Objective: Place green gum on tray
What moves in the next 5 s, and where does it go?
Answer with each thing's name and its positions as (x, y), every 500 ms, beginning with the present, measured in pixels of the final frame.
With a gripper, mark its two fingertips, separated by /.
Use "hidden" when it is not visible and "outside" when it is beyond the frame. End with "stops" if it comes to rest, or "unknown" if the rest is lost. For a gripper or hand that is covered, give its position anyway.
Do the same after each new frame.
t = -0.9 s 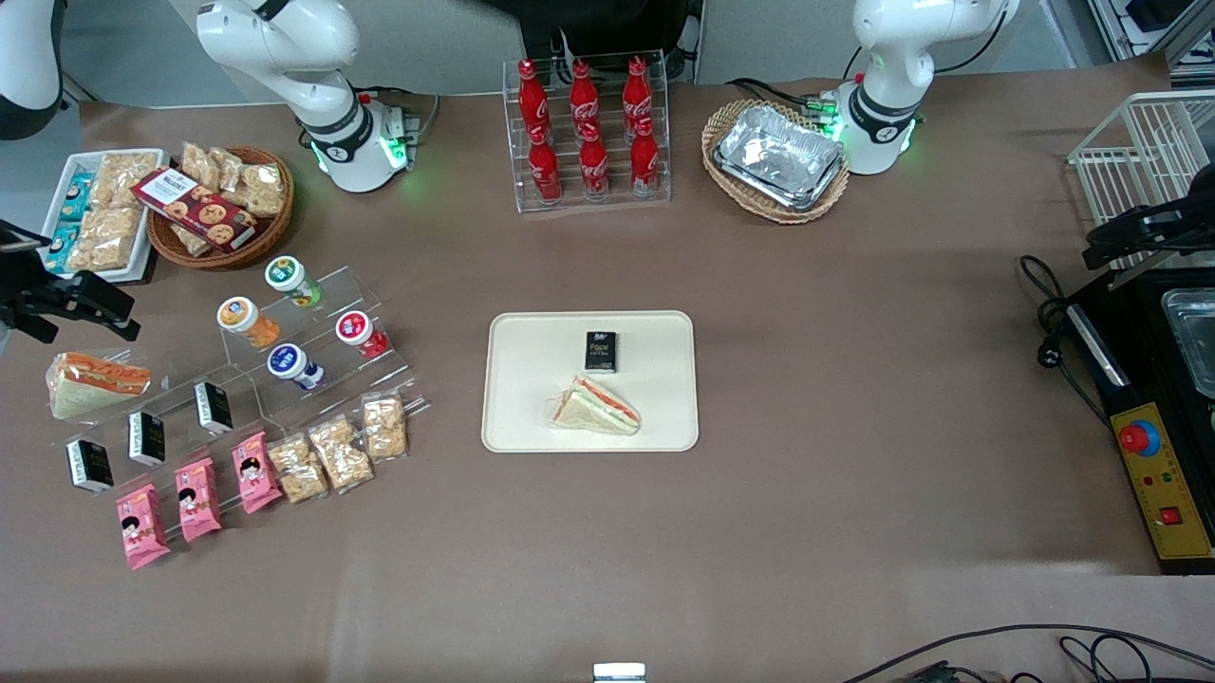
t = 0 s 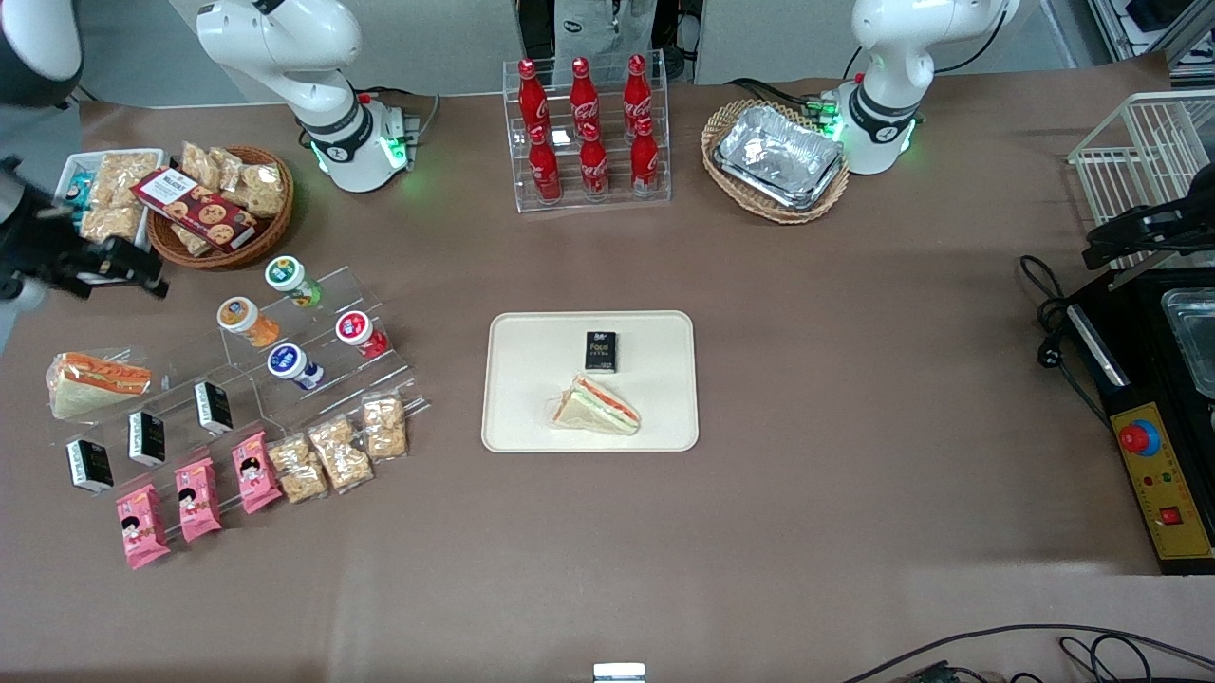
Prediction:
green gum bottle: (292, 281) (292, 281) (292, 281) (292, 281) (292, 281) (292, 281) (291, 281) (273, 271) (275, 246) (412, 265) (505, 295)
gripper: (96, 294)/(165, 293) (190, 201)/(252, 200) (201, 211)/(260, 210) (233, 247)/(286, 247) (248, 268)/(301, 269) (259, 279)/(309, 280) (274, 284)/(305, 285) (253, 275)/(286, 276) (236, 227)/(275, 227) (396, 228)/(433, 232) (488, 297)/(519, 302)

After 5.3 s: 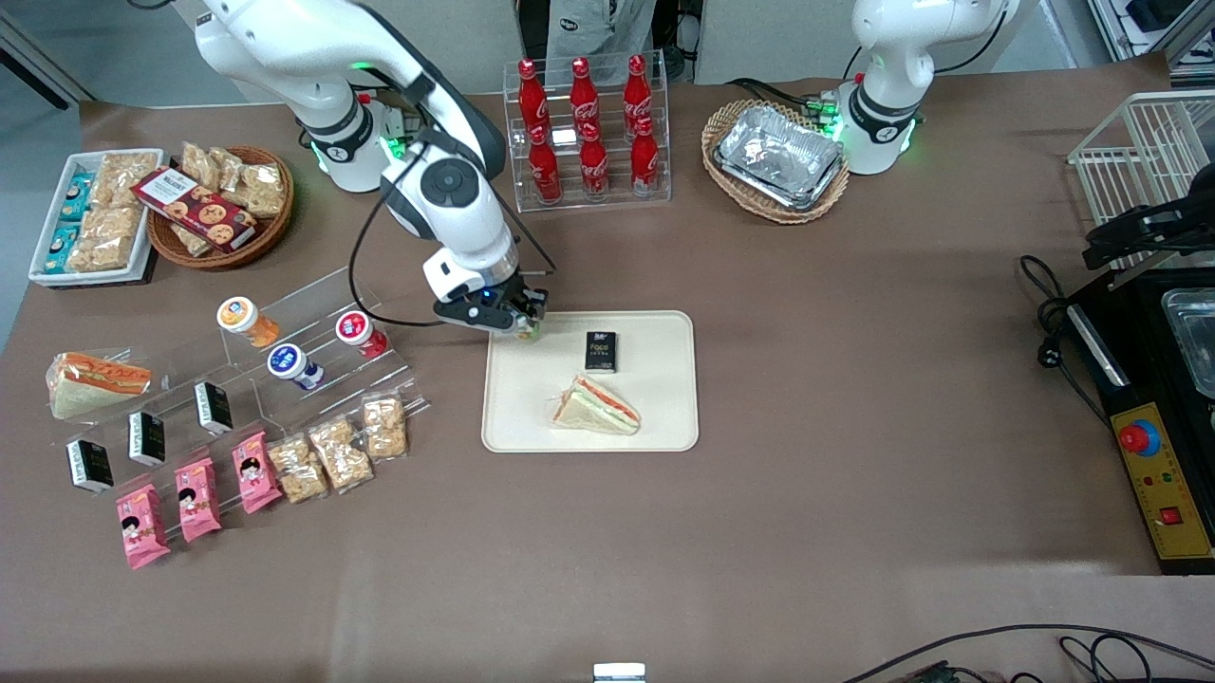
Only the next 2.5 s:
gripper: (505, 317)/(534, 323) (517, 328)/(544, 334) (503, 336)/(543, 346) (446, 330)/(497, 342) (287, 294)/(349, 302) (95, 296)/(162, 293)

